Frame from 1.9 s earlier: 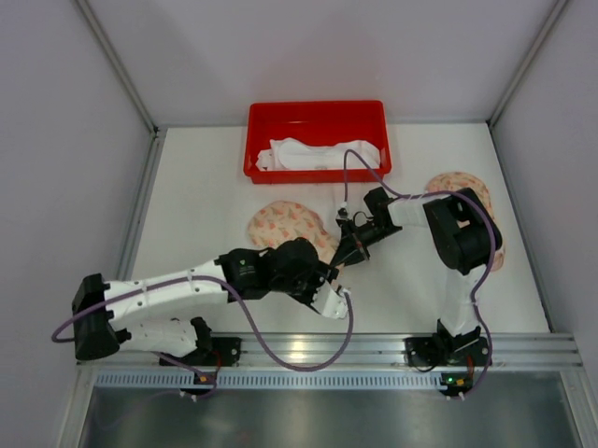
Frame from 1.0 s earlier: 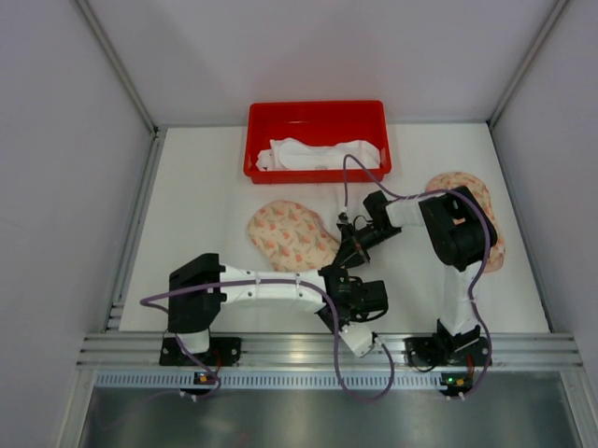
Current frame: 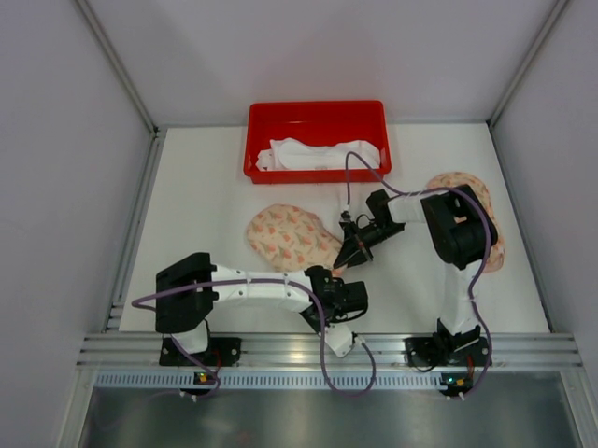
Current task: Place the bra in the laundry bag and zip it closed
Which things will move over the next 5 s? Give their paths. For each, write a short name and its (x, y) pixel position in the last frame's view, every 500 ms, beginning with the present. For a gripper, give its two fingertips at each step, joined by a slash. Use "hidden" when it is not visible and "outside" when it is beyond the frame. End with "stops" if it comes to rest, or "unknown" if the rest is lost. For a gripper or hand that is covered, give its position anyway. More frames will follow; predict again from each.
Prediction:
peach floral laundry bag: (292, 241) (293, 244) (295, 241) (298, 241) (300, 244) (306, 253) (306, 259) (306, 264) (294, 262) (271, 227) (203, 145)
robot's left gripper: (306, 306)/(306, 306) (329, 290)/(329, 290) (344, 271)/(344, 271) (328, 285)/(328, 285) (320, 281)/(316, 301) (255, 229)/(271, 241) (249, 244)/(265, 248) (262, 227)/(276, 237) (284, 254)/(291, 259) (272, 233)/(272, 233) (190, 133)/(190, 133)
robot's right gripper: (335, 268)/(335, 268) (336, 253)/(348, 267) (344, 256)/(349, 263) (346, 263)/(346, 263) (352, 266)/(352, 266) (361, 269)/(362, 269) (363, 271)/(365, 271) (363, 268)/(363, 267) (353, 254)/(353, 254) (347, 247)/(365, 229) (355, 238)/(376, 222)

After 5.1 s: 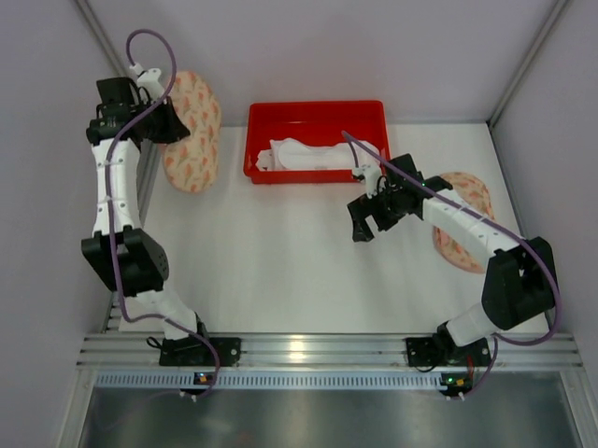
peach floral laundry bag: (192, 132) (208, 159) (212, 164) stops
peach floral laundry bag: (465, 222) (465, 222) (465, 222) (465, 222) (459, 224) (436, 230) (370, 246) (348, 262) (358, 240) (347, 244) (333, 250)
robot's left gripper: (189, 133)/(189, 133) (207, 157)/(207, 157) (181, 158)/(202, 157) (151, 117)/(184, 121) (183, 157)/(210, 161) (186, 163)/(213, 169) (199, 175)/(223, 181) (220, 190)/(242, 199) (269, 225)/(285, 238) (309, 245)/(321, 253) (281, 262)/(291, 275)
robot's right gripper: (355, 238)/(376, 223) (359, 237)/(382, 224) (376, 229)/(400, 219) (439, 227)/(467, 221) (441, 249)/(455, 246) (423, 248)/(423, 248) (383, 245)/(383, 245) (395, 250)/(395, 250) (442, 226)/(459, 237) (419, 231)/(436, 235) (423, 207)/(443, 208)

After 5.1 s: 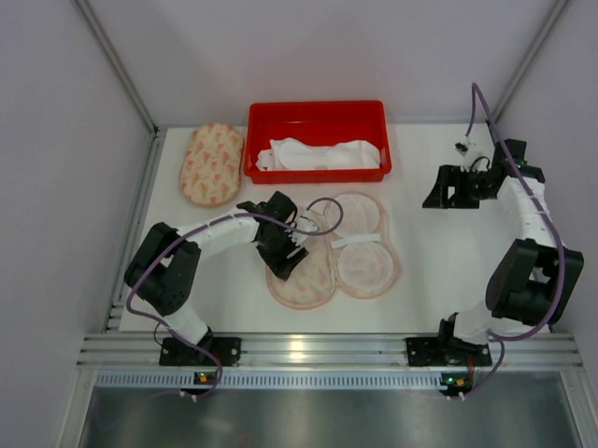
robot's left gripper: (276, 263)/(287, 279) (268, 108)/(295, 124) (261, 142)/(277, 145) (258, 148)/(273, 155) (263, 160)/(278, 170) (276, 170)/(276, 170) (266, 145)/(266, 145) (266, 132)/(277, 138) (268, 157)/(281, 161) (267, 160)/(281, 164) (268, 162)/(281, 166)
robot's right gripper: (423, 206)/(443, 206) (417, 191)/(446, 181) (417, 185)/(445, 178) (413, 187)/(441, 182) (412, 194)/(439, 189) (412, 194)/(439, 190) (411, 196)/(438, 191) (400, 173)/(422, 171) (354, 136)/(371, 134) (349, 153)/(366, 151) (351, 158)/(351, 158)

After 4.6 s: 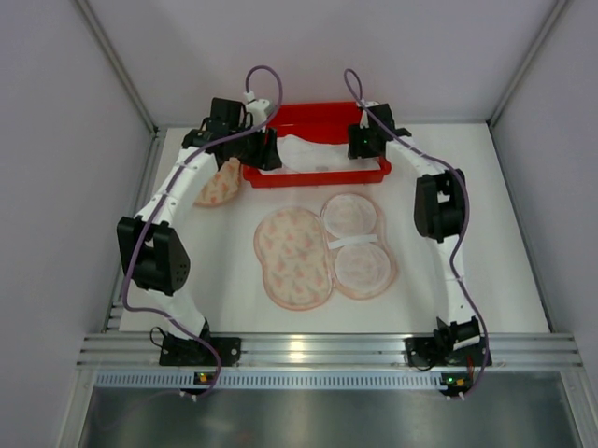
white bra: (317, 157) (322, 154) (331, 147) (352, 127) (393, 151) (415, 222) (398, 254) (381, 262) (366, 254) (361, 252) (360, 255)
robot's left gripper: (268, 161)/(281, 165) (267, 162)/(281, 166) (260, 159)/(275, 164) (245, 161)/(261, 165) (238, 184)/(255, 190) (238, 199)/(254, 205) (238, 199)/(254, 205) (239, 202)/(255, 208) (242, 209)/(257, 214) (263, 227)/(274, 236) (272, 254)/(281, 260)
robot's right gripper: (348, 156)/(363, 154) (349, 158)/(349, 158) (355, 117)/(355, 117) (372, 83)/(372, 83) (438, 94)/(438, 94) (441, 197)/(441, 197) (419, 232)/(419, 232) (394, 221)/(394, 221) (351, 216)/(357, 190) (364, 216)/(368, 207) (357, 254)/(359, 253)

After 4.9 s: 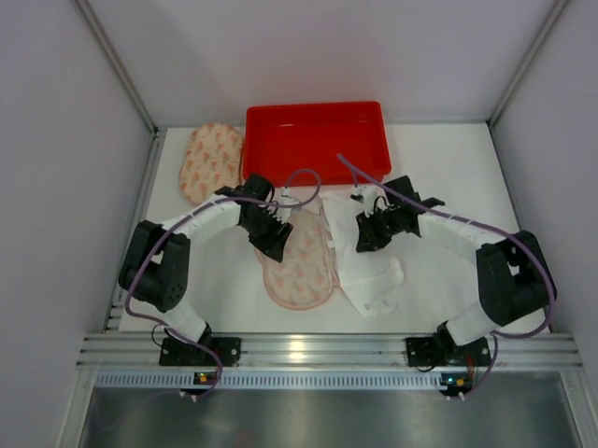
peach floral laundry bag: (325, 252) (310, 260) (302, 265) (310, 263) (314, 262) (314, 262) (314, 262) (311, 265) (308, 269) (306, 271) (303, 274)
white bra: (362, 253) (345, 268) (336, 279) (343, 278) (346, 277) (346, 277) (346, 277) (339, 284) (330, 292) (324, 296) (315, 303)
robot's left gripper: (273, 253)/(281, 260) (253, 234)/(264, 236) (260, 241)/(269, 243) (275, 229)/(283, 234) (273, 230)/(281, 235) (273, 231)/(281, 236) (272, 231)/(281, 236) (271, 231)/(280, 236) (269, 237)/(278, 240) stops
robot's right gripper: (358, 249)/(359, 248) (329, 283)/(335, 279) (361, 214)/(370, 212) (395, 220)/(405, 225) (390, 226)/(392, 226) (387, 226)/(394, 229) (387, 230)/(388, 230) (369, 233)/(369, 233) (365, 249)/(365, 249) (354, 255)/(354, 255) (352, 265)/(352, 264)

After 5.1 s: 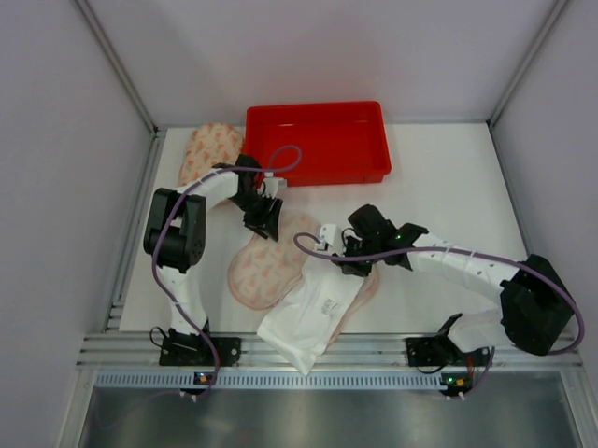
white bra: (313, 305) (316, 303) (316, 303) (316, 303) (316, 303) (326, 295) (330, 295) (330, 295) (329, 294) (325, 296) (320, 307)
robot's right gripper: (344, 271)/(345, 268) (357, 260)/(361, 252) (374, 239)/(378, 237) (361, 246)/(368, 247) (366, 248)/(366, 248) (379, 232)/(379, 232) (379, 240)/(385, 238) (377, 235)/(384, 234) (373, 234)/(373, 234) (347, 242)/(347, 242) (342, 279)/(342, 279)

